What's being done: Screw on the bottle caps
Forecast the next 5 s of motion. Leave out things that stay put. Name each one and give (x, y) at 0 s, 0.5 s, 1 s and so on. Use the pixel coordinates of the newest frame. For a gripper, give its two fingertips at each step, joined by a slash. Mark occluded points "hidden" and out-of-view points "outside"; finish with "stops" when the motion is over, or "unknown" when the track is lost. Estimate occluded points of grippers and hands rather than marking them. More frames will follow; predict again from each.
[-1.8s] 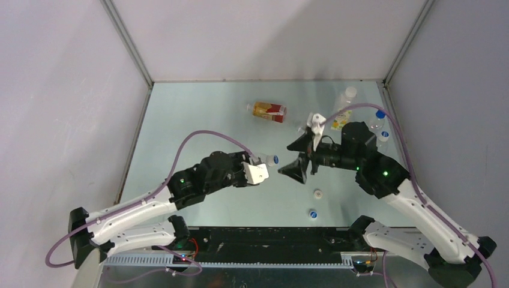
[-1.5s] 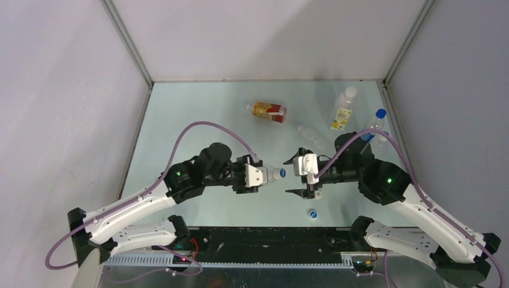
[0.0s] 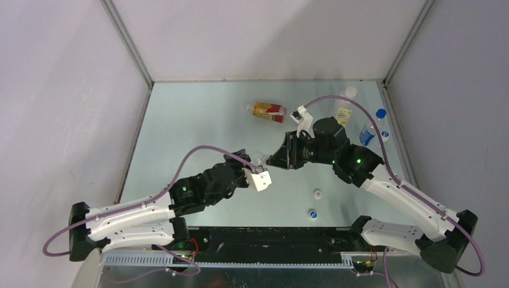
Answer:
small clear plastic bottle: (251, 165) (251, 165) (257, 173) (259, 177) (256, 171) (254, 161) (254, 157) (254, 157) (271, 152) (287, 145) (278, 137)
blue and white bottle cap: hidden (270, 162) (275, 171) (278, 176) (273, 166) (271, 151) (271, 144) (271, 142) (284, 137) (297, 133) hidden
robot's left gripper: (247, 152)/(252, 167) (247, 153)/(252, 168) (259, 169)/(260, 185) (261, 172)/(261, 188) (255, 163)/(259, 179) (251, 148)/(260, 161) (256, 147)/(267, 160) (259, 150)/(270, 162) (260, 150)/(270, 162) (225, 132)/(248, 146) (191, 128)/(218, 135)
robot's right gripper: (269, 160)/(272, 159) (272, 162)/(282, 146) (279, 183)/(277, 161) (276, 183)/(274, 171) (270, 167)/(272, 160) (269, 151)/(277, 147) (271, 145)/(282, 133) (262, 144)/(272, 135) (266, 143)/(270, 138) (295, 130)/(302, 127) (276, 126)/(282, 122)

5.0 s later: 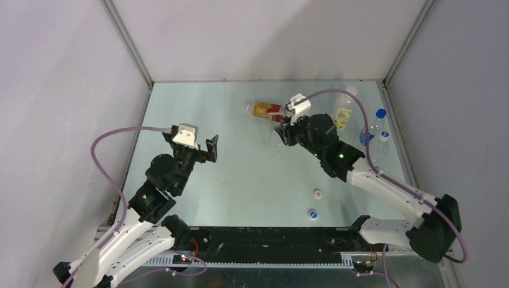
small clear plastic bottle: (278, 137) (299, 127) (328, 130) (351, 133) stops
robot's left gripper: (191, 128)/(218, 135) (200, 133)/(225, 142) (201, 133)/(225, 142) (202, 133)/(226, 143) (203, 133)/(227, 143) (204, 134)/(228, 144) (205, 134)/(228, 144) (207, 135)/(230, 145) (209, 138)/(233, 145) (207, 142)/(231, 147) (205, 143)/(229, 148)
robot's right gripper: (277, 126)/(283, 123) (296, 108)/(303, 105) (343, 107)/(351, 106) (353, 114)/(361, 115) (355, 115)/(362, 116) (352, 115)/(363, 116) (352, 114)/(365, 116) (340, 116)/(361, 113) (310, 135)/(327, 125) (304, 141)/(319, 131) (300, 145)/(311, 137)

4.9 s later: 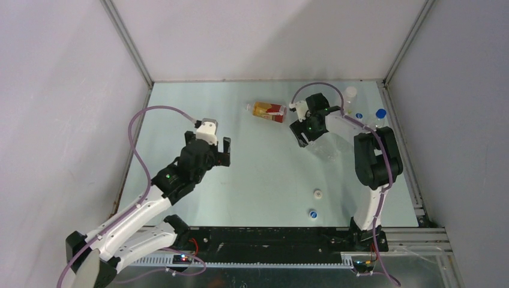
clear plastic bottle: (319, 142) (297, 151) (270, 149) (256, 144) (254, 144) (246, 143) (237, 144) (235, 148) (234, 152) (237, 154) (244, 159)
robot's left gripper: (205, 143)/(229, 147) (217, 147)/(240, 151) (234, 146)/(254, 151) (244, 141)/(261, 149) (250, 142)/(263, 150) (242, 143)/(253, 150) (231, 143)/(242, 153) (229, 150)/(238, 161) (231, 151)/(240, 162) (232, 152)/(241, 163) (238, 157)/(245, 170)
robot's right gripper: (300, 145)/(313, 136) (284, 149)/(293, 144) (256, 134)/(266, 132) (246, 132)/(256, 131) (248, 132)/(257, 131) (259, 141)/(275, 135) (298, 181)/(317, 179) (314, 205)/(330, 206) (310, 212)/(320, 212) (309, 214)/(318, 214) (304, 206)/(311, 205)

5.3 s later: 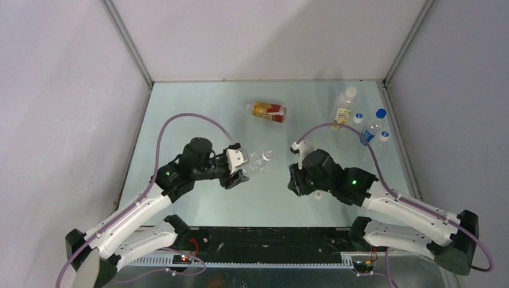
clear plastic bottle: (250, 165) (253, 173) (258, 175) (259, 179) (259, 181) (259, 182) (259, 182) (258, 181) (255, 177) (257, 171) (259, 167)
blue and white bottle cap: hidden (295, 159) (283, 165) (283, 171) (282, 175) (281, 177) (280, 178) (278, 177) (275, 172) (275, 167) (277, 163)
robot's left gripper: (245, 164)/(249, 178) (247, 172)/(249, 186) (249, 175)/(249, 190) (251, 178)/(251, 192) (251, 178)/(251, 193) (251, 180)/(251, 195) (250, 180)/(249, 195) (249, 179)/(249, 194) (248, 174)/(249, 190) (249, 167)/(252, 182) (251, 160)/(257, 173)
robot's right gripper: (290, 186)/(296, 182) (292, 163)/(294, 155) (283, 169)/(282, 160) (282, 174)/(280, 165) (282, 179)/(280, 170) (281, 180)/(279, 171) (279, 182)/(277, 173) (278, 181)/(276, 172) (275, 177)/(274, 169) (274, 168)/(276, 163) (276, 161)/(281, 160)

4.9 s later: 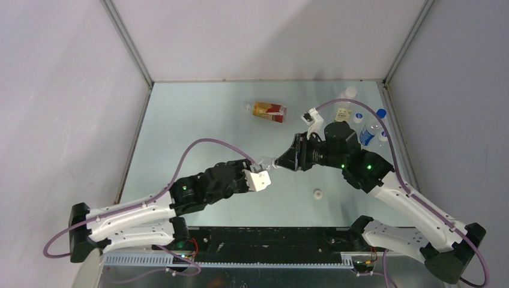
clear plastic bottle: (258, 168) (261, 166) (263, 164) (264, 164) (266, 167) (271, 170) (274, 172) (274, 173) (275, 171) (272, 166) (268, 161)
blue and white bottle cap: (277, 163) hidden (275, 151) (276, 152) (279, 154) (286, 158) (289, 161) (289, 162) (290, 159) (287, 154) (283, 149)
robot's left gripper: (251, 161)/(256, 175) (251, 159)/(257, 171) (251, 162)/(260, 173) (253, 162)/(262, 173) (263, 169)/(268, 181) (271, 170)/(274, 183) (271, 174)/(274, 187) (271, 174)/(274, 187) (272, 171)/(275, 185) (269, 166)/(274, 179) (259, 156)/(268, 167)
robot's right gripper: (275, 162)/(280, 161) (277, 159)/(281, 160) (280, 156)/(295, 157) (291, 160)/(302, 150) (289, 166)/(298, 146) (291, 174)/(293, 151) (290, 169)/(291, 147) (289, 164)/(289, 149) (289, 163)/(288, 154) (285, 159)/(286, 152) (279, 153)/(283, 150)

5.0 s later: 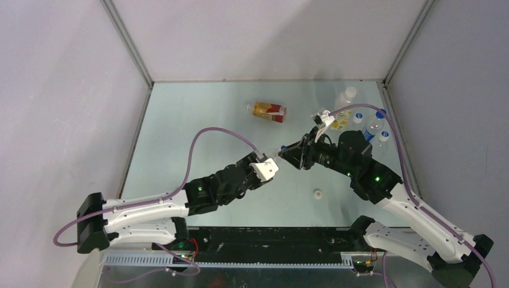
clear plastic bottle: (269, 162) (256, 155) (261, 168) (266, 179) (268, 182) (268, 182) (262, 172) (262, 174) (263, 181) (265, 182) (263, 177)
blue and white bottle cap: (283, 150) (270, 141) (277, 160) (283, 176) (285, 179) (285, 181) hidden (278, 171) (281, 178) (283, 181) hidden
robot's left gripper: (260, 156)/(268, 167) (249, 147)/(259, 157) (258, 171)/(260, 185) (259, 180)/(259, 195) (261, 181)/(261, 195) (261, 181)/(261, 196) (252, 165)/(255, 179) (254, 166)/(256, 180) (257, 177)/(257, 192) stops
robot's right gripper: (279, 153)/(283, 150) (284, 174)/(294, 160) (298, 187)/(300, 161) (292, 186)/(290, 164) (287, 189)/(284, 172) (285, 183)/(284, 176) (276, 169)/(280, 166) (271, 160)/(281, 151) (283, 183)/(284, 163) (282, 188)/(279, 173) (278, 181)/(278, 173)

